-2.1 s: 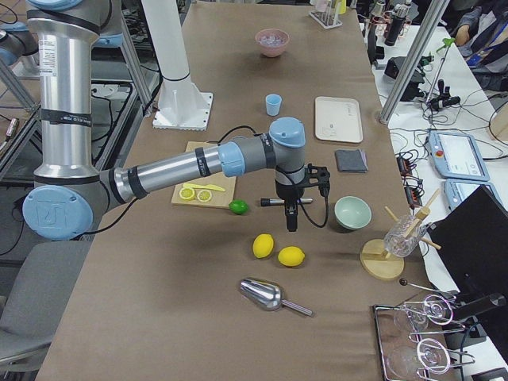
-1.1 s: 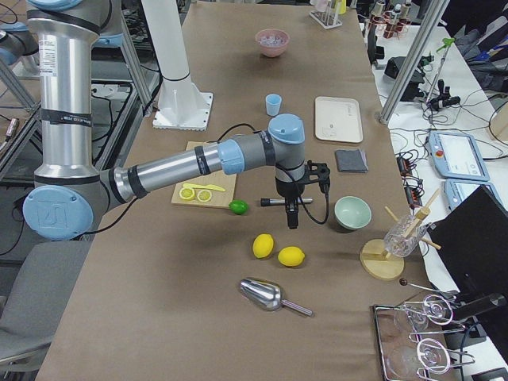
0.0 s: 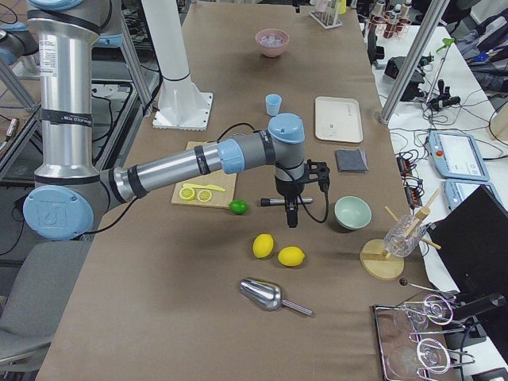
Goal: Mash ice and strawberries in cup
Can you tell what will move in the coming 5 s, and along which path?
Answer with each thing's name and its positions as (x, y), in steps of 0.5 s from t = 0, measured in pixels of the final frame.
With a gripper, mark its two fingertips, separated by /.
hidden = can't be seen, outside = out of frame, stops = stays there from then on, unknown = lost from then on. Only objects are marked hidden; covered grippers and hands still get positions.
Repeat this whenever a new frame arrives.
clear ice cube: (270, 41) (270, 41) (270, 41) (270, 41) (270, 41) (270, 41) (273, 39) (277, 36) (287, 36) (289, 47) (287, 60)
robot's left gripper: (303, 8)/(297, 15) (296, 21)/(288, 27) (288, 28)/(277, 33) (280, 37)/(268, 41) (278, 42)/(266, 45) (273, 43)/(266, 45) (272, 42)/(268, 43) (275, 38)/(271, 39) (289, 37)/(285, 37) (294, 46)/(290, 46) (290, 60)/(286, 60)

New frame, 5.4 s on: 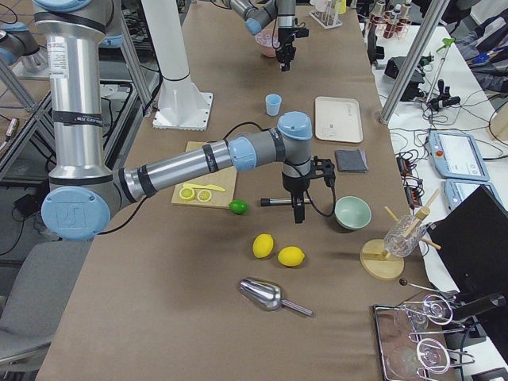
clear ice cube: (285, 71) (281, 82) (278, 94) hidden hidden hidden hidden hidden hidden hidden hidden
robot's left gripper: (286, 75)/(283, 76) (278, 90)/(275, 91) (279, 97)/(276, 99) (280, 98)/(277, 100) (284, 93)/(275, 97) (294, 74)/(284, 76) (299, 58)/(288, 59) (298, 46)/(286, 48) (293, 41)/(281, 43) (288, 36)/(275, 38) (283, 40)/(271, 41)

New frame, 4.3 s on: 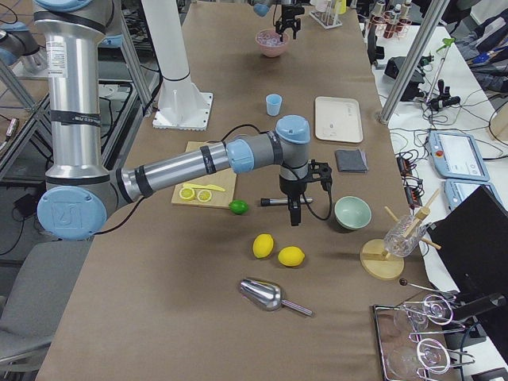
clear ice cube: (271, 42) (271, 42) (271, 42) (271, 42) (271, 42) (271, 42) (274, 42) (280, 43) (286, 44) (285, 56) (284, 67)
robot's left gripper: (290, 38)/(278, 40) (285, 38)/(273, 39) (280, 41)/(269, 42) (276, 41)/(266, 41) (276, 43)/(267, 44) (275, 43)/(267, 44) (273, 43)/(269, 44) (277, 42)/(273, 42) (288, 45)/(284, 45) (290, 54)/(286, 54) (288, 69)/(285, 70)

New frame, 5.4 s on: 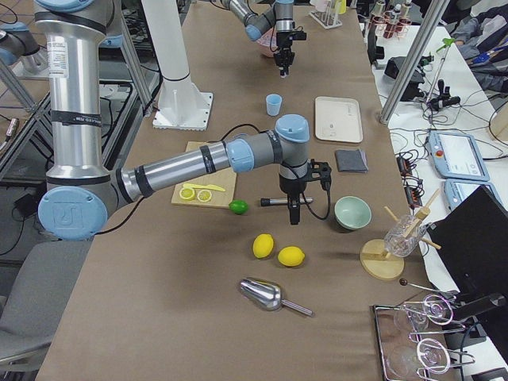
clear ice cube: (283, 76) (281, 81) (279, 87) (276, 92) hidden hidden hidden hidden hidden hidden hidden
robot's left gripper: (285, 77)/(282, 78) (282, 85)/(278, 86) (279, 90)/(275, 91) (279, 93)/(275, 94) (279, 96)/(276, 97) (282, 91)/(271, 94) (290, 72)/(279, 74) (293, 56)/(281, 58) (290, 46)/(278, 47) (288, 38)/(275, 39) (285, 36)/(273, 38)

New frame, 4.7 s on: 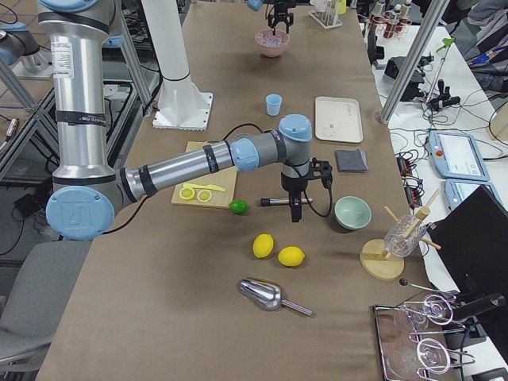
robot's left gripper: (287, 36)/(274, 38) (284, 37)/(273, 38) (281, 41)/(270, 42) (278, 43)/(268, 45) (276, 44)/(266, 46) (274, 45)/(267, 46) (272, 46)/(269, 46) (272, 44)/(272, 44) (278, 41)/(270, 42) stops
robot's right gripper: (293, 200)/(296, 221) (292, 201)/(295, 222) (293, 201)/(295, 223) (293, 201)/(296, 222) (293, 201)/(296, 222) (294, 201)/(296, 222) (295, 199)/(298, 220) (297, 196)/(301, 217) stops

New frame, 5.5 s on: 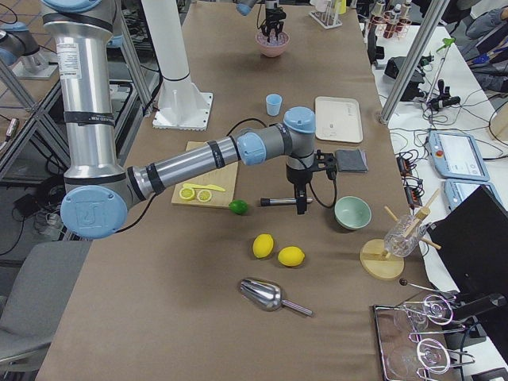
clear ice cube: (272, 43) (273, 43) (274, 42) (278, 48) (282, 57) (286, 65) (280, 83) (277, 92) (276, 96) hidden hidden
robot's left gripper: (277, 42)/(268, 44) (275, 42)/(269, 43) (275, 42)/(272, 43) (286, 46)/(282, 46) (292, 54)/(289, 54) (287, 71)/(284, 71) (282, 88)/(279, 89) (280, 95)/(277, 96) (279, 96)/(275, 97) (282, 88)/(270, 91) (301, 68)/(289, 73)

